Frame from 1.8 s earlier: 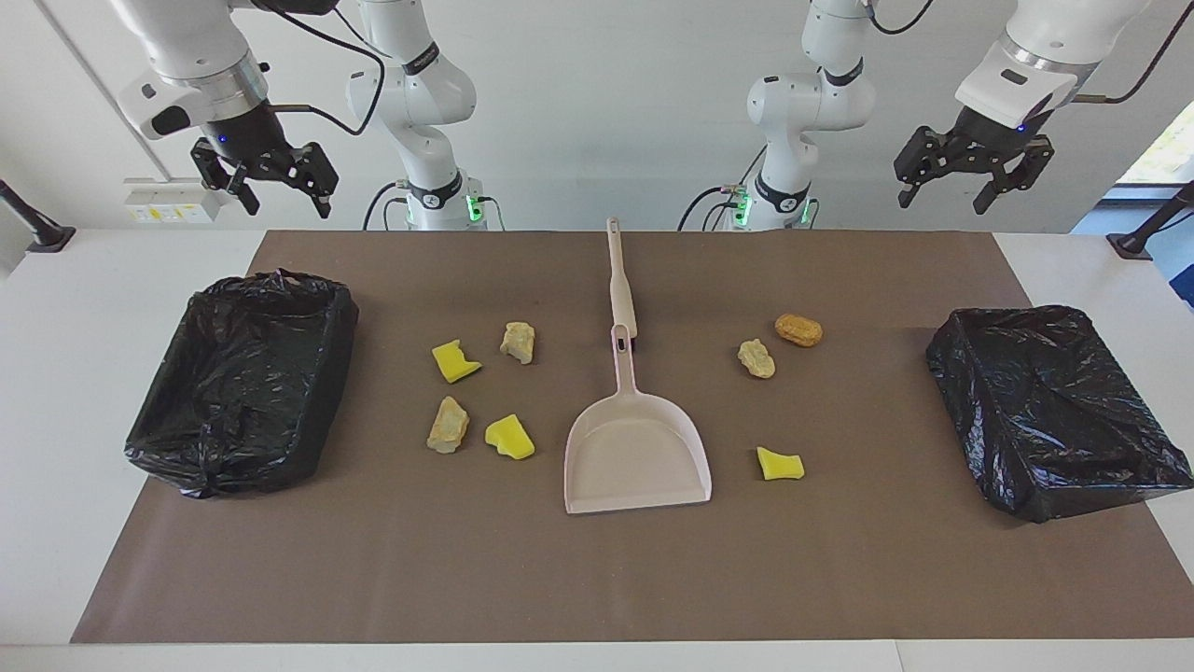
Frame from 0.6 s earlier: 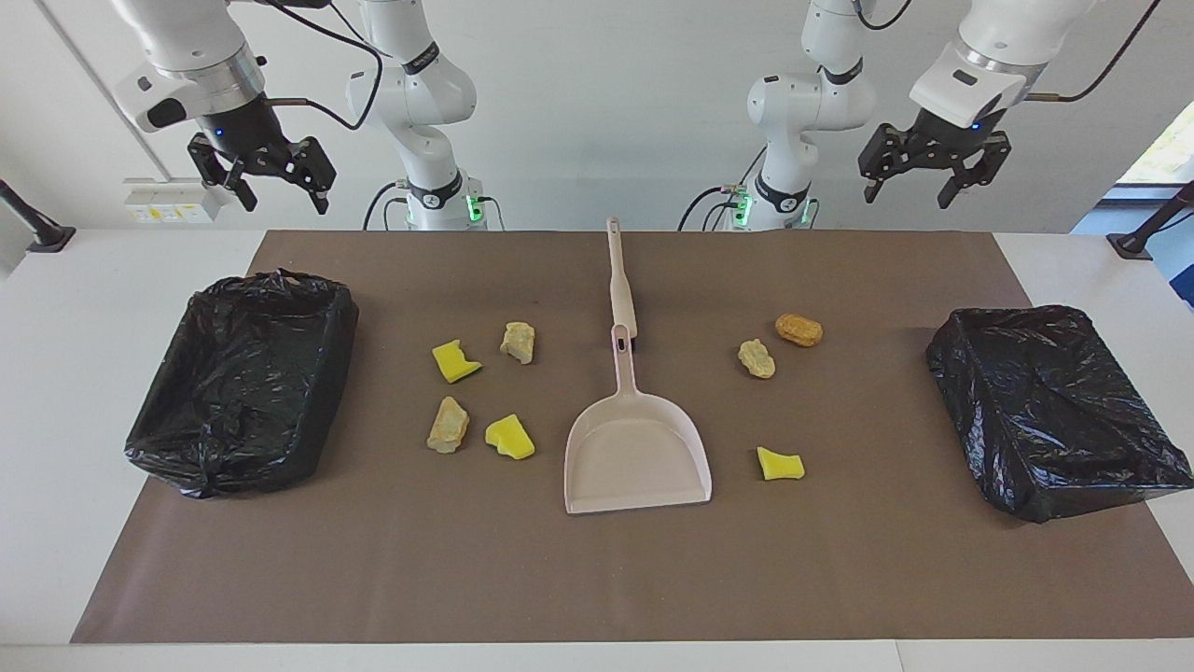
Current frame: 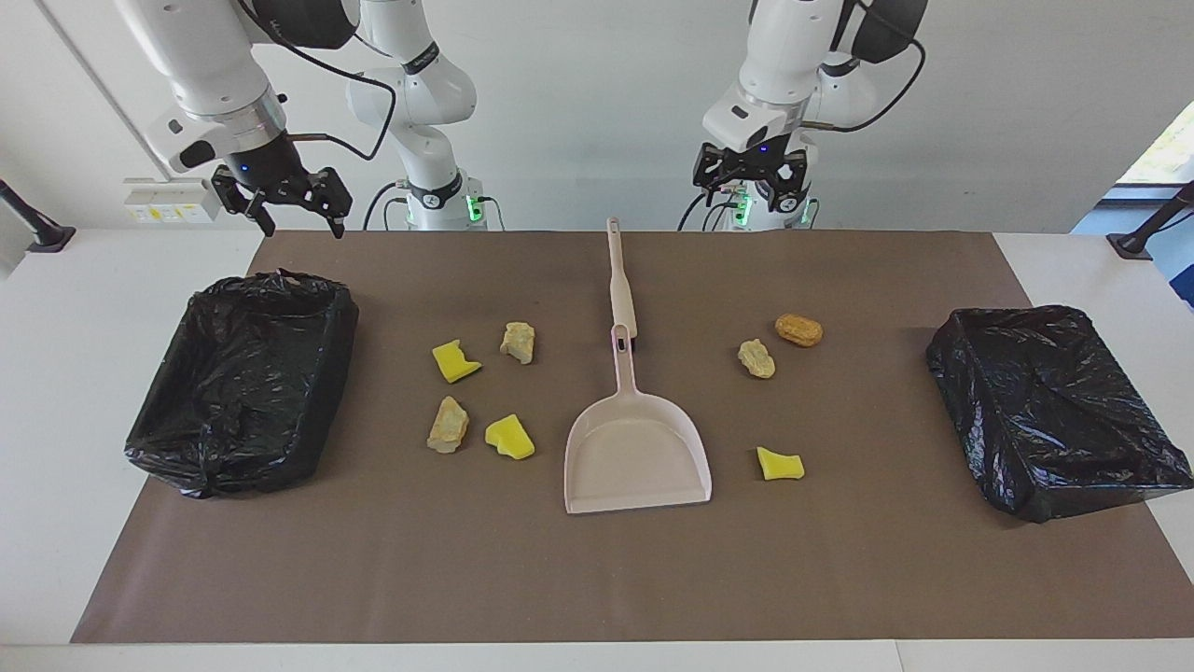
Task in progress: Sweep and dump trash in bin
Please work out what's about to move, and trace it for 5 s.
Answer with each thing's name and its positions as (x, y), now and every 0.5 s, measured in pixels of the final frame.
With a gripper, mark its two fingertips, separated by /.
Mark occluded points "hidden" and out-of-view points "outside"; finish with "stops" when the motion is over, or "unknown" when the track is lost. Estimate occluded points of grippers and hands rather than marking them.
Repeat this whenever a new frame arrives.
hand brush with black bristles: (621, 286) (621, 286) (621, 286) (621, 286) (622, 286) (637, 287) (665, 280) (726, 258) (785, 270) (833, 303) (838, 344)
orange-brown bread roll: (798, 330) (798, 330) (798, 330) (798, 330) (798, 330) (798, 330) (798, 330) (798, 330) (798, 330) (800, 345) (806, 381)
oval beige scrap: (756, 358) (756, 358) (756, 358) (756, 358) (756, 358) (756, 358) (756, 358) (756, 358) (756, 358) (754, 368) (750, 391)
robot's left gripper: (716, 203)/(774, 207) (639, 228)/(689, 231) (601, 246)/(645, 250) (596, 252)/(635, 255) (604, 253)/(624, 255) (607, 253)/(620, 254) (677, 233)/(691, 235) (748, 211)/(760, 219) (817, 241)/(826, 252) (865, 284)/(871, 296) (873, 327)/(880, 339)
robot's right gripper: (273, 232)/(338, 234) (284, 239)/(346, 240) (283, 242)/(346, 242) (282, 242)/(345, 241) (283, 241)/(345, 240) (283, 241)/(345, 240) (283, 241)/(346, 240) (377, 270)/(439, 267) (502, 330)/(558, 334) (585, 349)/(637, 354) (600, 358)/(651, 361)

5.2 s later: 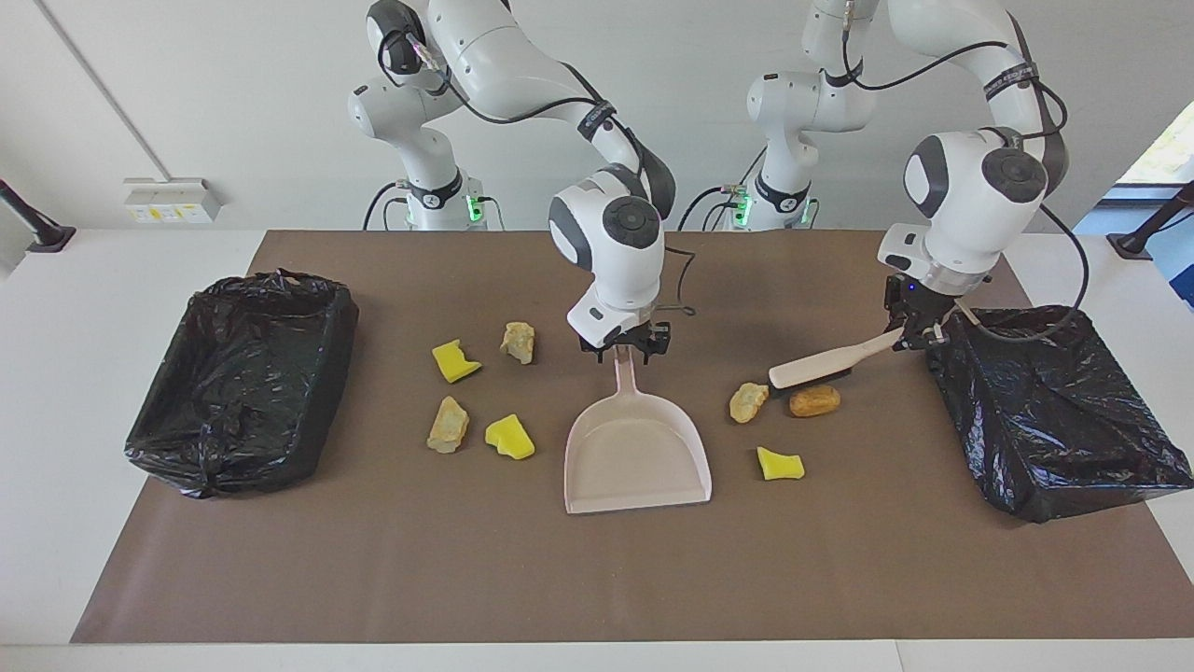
pink dustpan: (634, 437) (629, 437) (620, 436) (633, 393) (636, 370) (648, 367) (658, 364) (662, 362) (662, 362) (662, 362) (645, 375)
hand brush with black bristles: (853, 357) (873, 409) (884, 480) (856, 433) (829, 389) (846, 376) (841, 371) (777, 367) (708, 325) (702, 307) (738, 349)
orange-brown bread roll: (813, 401) (822, 418) (823, 422) (818, 416) (796, 390) (793, 386) (789, 388) (752, 385) (678, 355) (656, 345) (640, 357)
oval beige scrap: (748, 401) (757, 414) (757, 414) (757, 414) (749, 402) (749, 401) (748, 403) (731, 406) (683, 392) (668, 383) (648, 394)
yellow sponge piece: (780, 465) (780, 465) (780, 465) (771, 453) (757, 430) (758, 427) (759, 429) (750, 429) (717, 414) (707, 409) (686, 426)
robot's left gripper: (892, 336)/(900, 349) (917, 376)/(927, 389) (923, 442)/(937, 455) (891, 402)/(903, 414) (857, 346)/(870, 356) (847, 323)/(862, 326) (832, 315)/(846, 314) (767, 325)/(781, 327) (702, 280)/(715, 283) (702, 243)/(716, 245) (730, 298)/(745, 301)
robot's right gripper: (601, 359)/(644, 361) (607, 357)/(625, 358) (583, 352)/(602, 349) (548, 332)/(562, 321) (553, 338)/(560, 324) (577, 347)/(582, 333) (587, 343)/(591, 329) (588, 345)/(592, 330) (588, 345)/(592, 330) (588, 345)/(592, 330) (571, 351)/(576, 337)

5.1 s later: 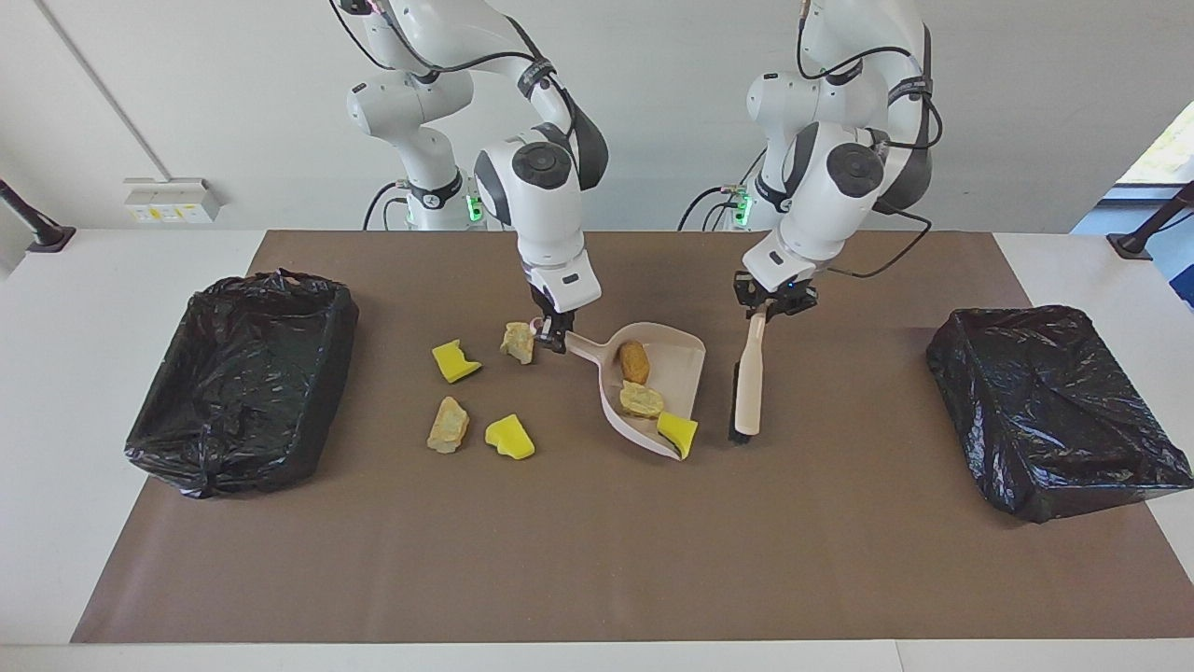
pink dustpan: (638, 381) (604, 385) (483, 378) (325, 340) (236, 331) (195, 344) (200, 339) (189, 313) (298, 321) (451, 378) (580, 429)
hand brush with black bristles: (750, 368) (784, 379) (748, 340) (661, 281) (622, 252) stops
orange-brown bread roll: (632, 362) (602, 365) (482, 354) (330, 319) (257, 309) (266, 324) (310, 336) (310, 338) hidden hidden (310, 338)
oval beige scrap: (640, 399) (607, 403) (483, 397) (326, 360) (251, 348) (248, 363) (291, 385) (277, 388) stops
yellow sponge piece: (677, 433) (645, 437) (520, 432) (359, 387) (277, 376) (262, 396) (279, 418) (271, 418) stops
robot's left gripper: (750, 317)/(764, 320) (785, 330)/(800, 333) (742, 291)/(757, 292) (645, 232)/(658, 231) (602, 205)/(614, 204) (609, 214)/(621, 214) (605, 222)/(633, 223) (638, 213)/(686, 219) (748, 214)/(805, 221) (843, 211)/(909, 217) (866, 213)/(935, 221)
robot's right gripper: (560, 352)/(566, 337) (523, 354)/(531, 340) (398, 345)/(409, 328) (222, 313)/(234, 296) (102, 288)/(117, 273) (75, 298)/(87, 281) (97, 311)/(107, 293) (68, 253)/(82, 237) (187, 233)/(208, 220) (391, 281)/(412, 272) (549, 344)/(569, 340)

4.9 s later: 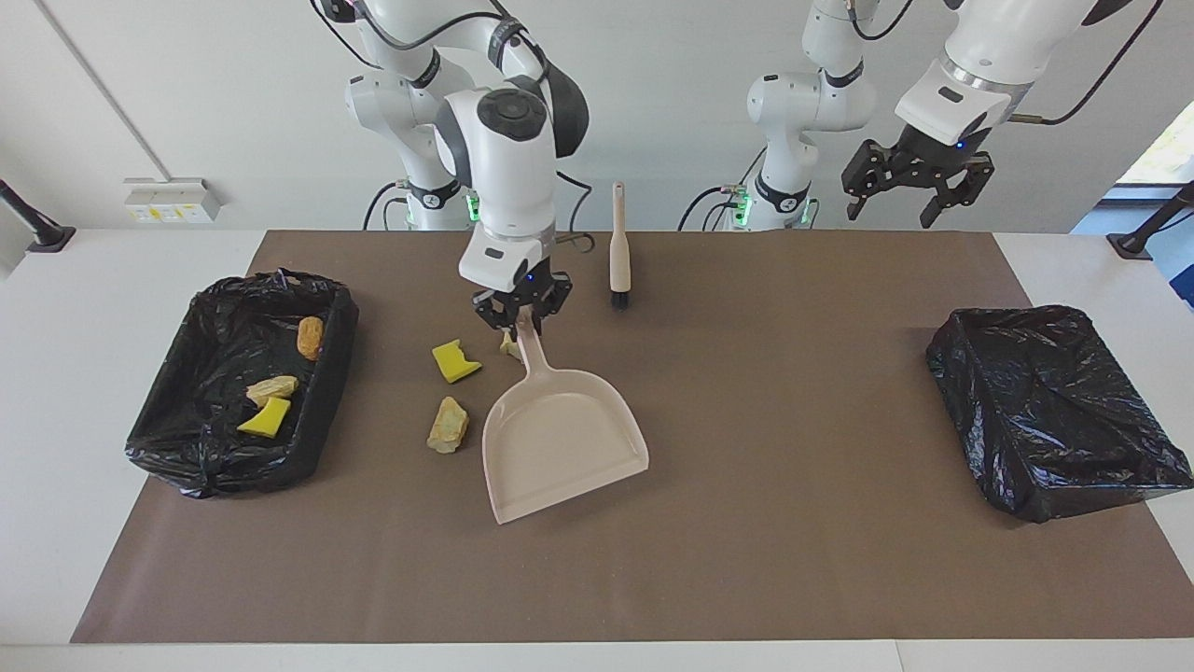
pink dustpan: (562, 431) (629, 422) stops
robot's left gripper: (855, 215)/(923, 222) (886, 200)/(956, 208) (886, 200)/(954, 208) (889, 200)/(957, 208) (891, 201)/(959, 208) (894, 208)/(964, 215) (840, 253)/(907, 265) (728, 305)/(787, 316) (650, 329)/(704, 334) (620, 357)/(671, 357) (610, 370)/(659, 369)
robot's right gripper: (513, 337)/(533, 332) (606, 338)/(626, 337) (622, 344)/(640, 345) (625, 347)/(643, 347) (617, 350)/(645, 348) (576, 327)/(629, 324) (585, 222)/(636, 220) (593, 201)/(636, 199) (598, 203)/(639, 201) (601, 205)/(631, 204) (609, 209)/(621, 208)

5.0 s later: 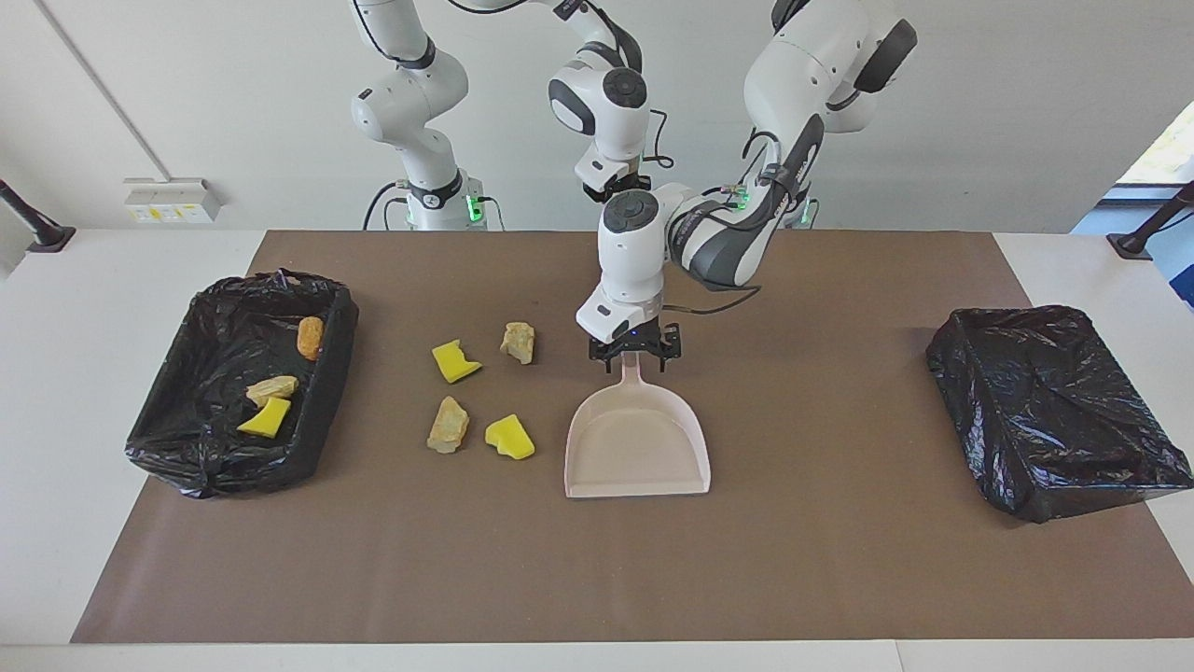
pink dustpan: (636, 427) (638, 427) (650, 414) (638, 386) (618, 354) (607, 336) (609, 338) (613, 341) (620, 353) (629, 374) (638, 391)
hand brush with black bristles: (619, 252) (587, 247) (513, 260) (457, 297) (440, 325) (452, 331) (507, 318) (551, 308) (486, 333) (454, 388) (450, 419)
yellow sponge piece: (453, 362) (453, 362) (453, 362) (455, 362) (458, 362) (480, 358) (538, 345) (590, 336) (584, 359) (594, 382) (602, 399)
small tan lump: (519, 342) (519, 342) (519, 342) (519, 342) (519, 342) (521, 341) (559, 337) (593, 333) (596, 343) (605, 365) (613, 381)
oblong tan lump: (448, 426) (448, 426) (448, 426) (448, 426) (448, 426) (448, 426) (448, 426) (448, 426) (449, 425) (452, 422) (472, 411)
robot's left gripper: (610, 370)/(659, 369) (625, 375)/(644, 374) (669, 357)/(686, 361) (685, 338)/(697, 348) (678, 320)/(684, 332) (652, 310)/(656, 322) (654, 310)/(657, 322) (659, 314)/(663, 326) (665, 321)/(670, 333) (672, 332)/(679, 345) (689, 361)/(696, 374)
robot's right gripper: (609, 209)/(621, 208) (583, 201)/(595, 201) (519, 198)/(532, 200) (420, 249)/(434, 251) (409, 279)/(423, 280) (443, 283)/(456, 282) (523, 268)/(535, 266) (543, 253)/(556, 250) (454, 279)/(469, 276) (372, 367)/(387, 364) (421, 367)/(435, 364)

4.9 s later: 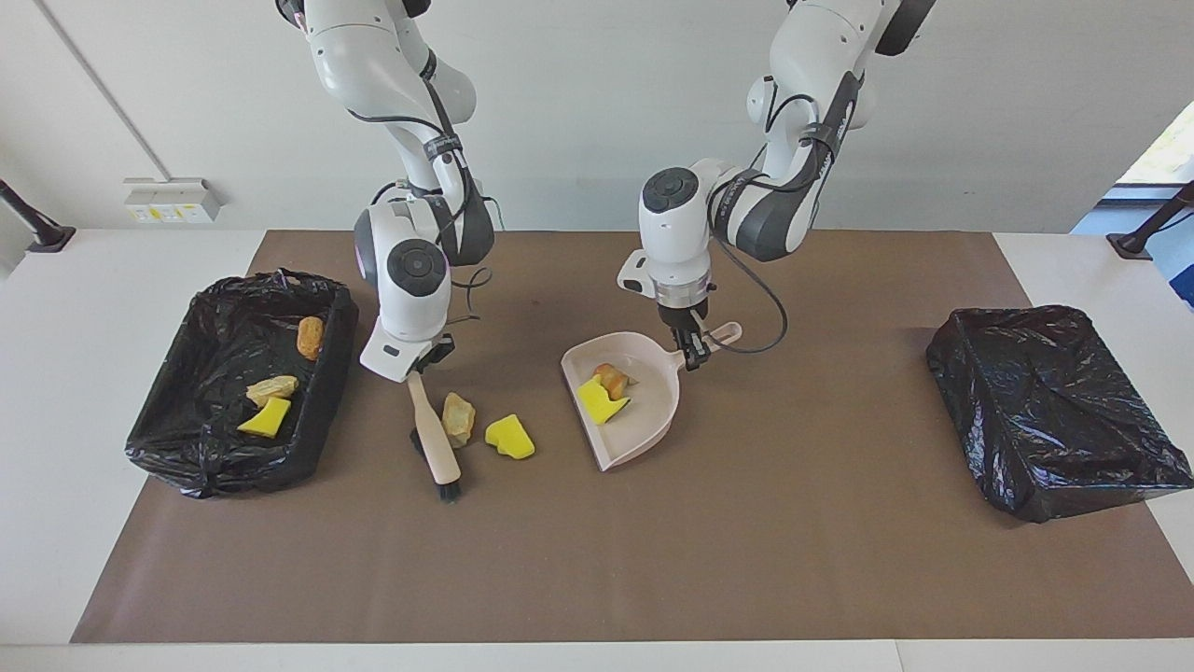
pink dustpan: (636, 390) (644, 392) (645, 379) (646, 375) (650, 371) (676, 369) (799, 361) (931, 350) (1053, 345) (1113, 360) (1142, 345)
hand brush with black bristles: (431, 427) (499, 397) (582, 351) (591, 340) (569, 347) (537, 338) (565, 304) (601, 272) (610, 271) (610, 278) (612, 289)
yellow sponge piece: (601, 399) (605, 397) (640, 379) (645, 372) (645, 375) (669, 373) (797, 364) (933, 352) (1055, 344) (1113, 362) (1090, 351)
yellow sponge piece: (509, 437) (535, 436) (620, 405) (625, 400) (622, 403) (645, 399) (781, 394) (925, 387) (1050, 379) (1101, 395) (1101, 388)
small tan lump: (612, 381) (616, 381) (638, 358) (642, 355) (649, 353) (677, 347) (794, 338) (918, 328) (1040, 323) (1101, 338) (1054, 332)
oblong tan lump: (455, 420) (516, 388) (601, 347) (611, 344) (598, 345) (631, 334) (748, 327) (873, 318) (988, 314) (1047, 330) (993, 349)
robot's left gripper: (685, 355)/(692, 368) (692, 362)/(697, 375) (693, 356)/(697, 370) (696, 355)/(699, 369) (702, 358)/(705, 372) (731, 355)/(733, 370) (837, 337)/(843, 352) (989, 325)/(1001, 340) (1149, 319)/(1163, 333) outside outside
robot's right gripper: (402, 374)/(416, 371) (480, 345)/(493, 341) (566, 298)/(578, 294) (576, 289)/(588, 285) (529, 298)/(542, 295) (500, 281)/(514, 278) (524, 234)/(537, 234) (594, 217)/(607, 217) (598, 221)/(610, 221) (602, 237)/(614, 237) (603, 240)/(615, 240)

